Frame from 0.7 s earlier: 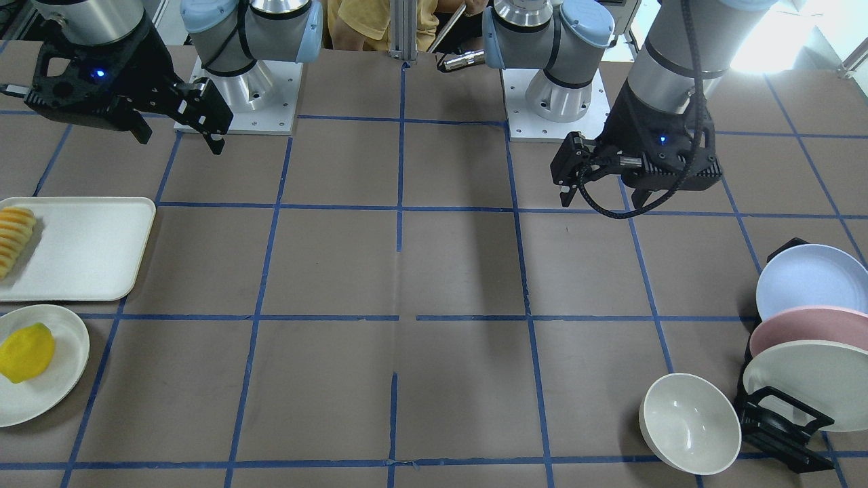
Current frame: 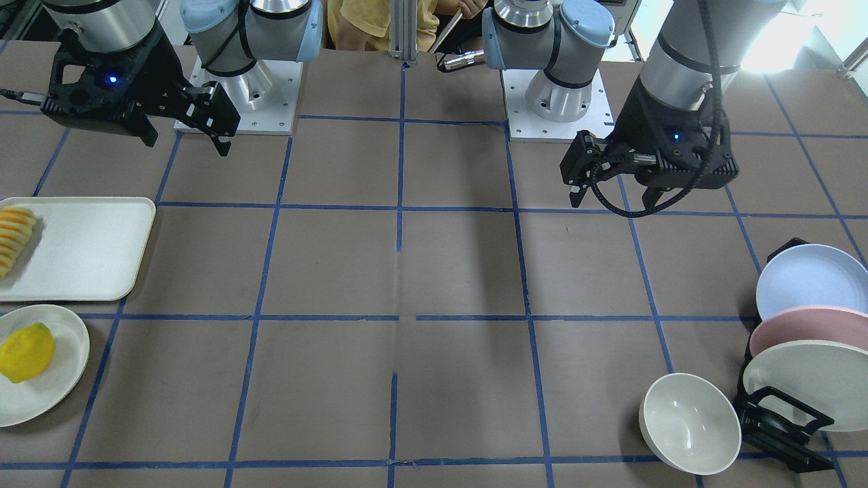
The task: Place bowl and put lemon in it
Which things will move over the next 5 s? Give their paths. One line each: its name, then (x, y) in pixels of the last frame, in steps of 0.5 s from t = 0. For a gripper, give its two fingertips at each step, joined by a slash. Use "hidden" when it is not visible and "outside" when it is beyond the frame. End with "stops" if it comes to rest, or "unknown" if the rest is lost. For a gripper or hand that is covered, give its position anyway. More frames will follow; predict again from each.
white bowl: (690, 423) (690, 423) (690, 423) (690, 423) (682, 416) (673, 410) (628, 392) (498, 347) (416, 321) (406, 323) (395, 325)
yellow lemon: (26, 352) (26, 352) (26, 352) (26, 352) (19, 346) (13, 339) (21, 323) (63, 285) (120, 267) (199, 276) (278, 286)
robot's left gripper: (642, 208)/(576, 206) (720, 302)/(659, 302) (759, 384)/(702, 381) (751, 407)/(698, 405) (742, 404)/(697, 406) (713, 411)/(707, 411) (675, 394)/(675, 394) (519, 331)/(519, 331) (441, 322)/(441, 322) (470, 329)/(447, 330) (568, 290)/(507, 287)
robot's right gripper: (223, 154)/(156, 145) (168, 196)/(102, 182) (74, 274)/(9, 264) (32, 322)/outside (42, 355)/outside (47, 358)/(2, 357) (18, 325)/outside (66, 266)/(26, 262) (139, 268)/(99, 264) (214, 267)/(174, 264) (301, 281)/(263, 281)

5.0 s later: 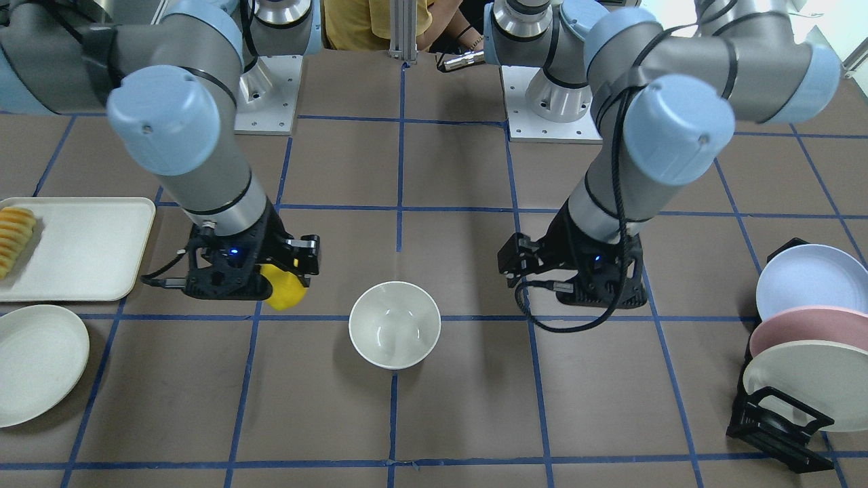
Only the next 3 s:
yellow lemon: (281, 286) (355, 307) (386, 323) (394, 336) stops
robot's left gripper: (570, 287)/(510, 283) (622, 228)/(555, 220) (633, 215)/(566, 209) stops
robot's right gripper: (305, 282)/(266, 282) (380, 304)/(344, 303) (410, 318)/(377, 317) (412, 328)/(379, 327) (402, 322)/(348, 320) (289, 258)/(226, 257) (222, 188)/(154, 186)

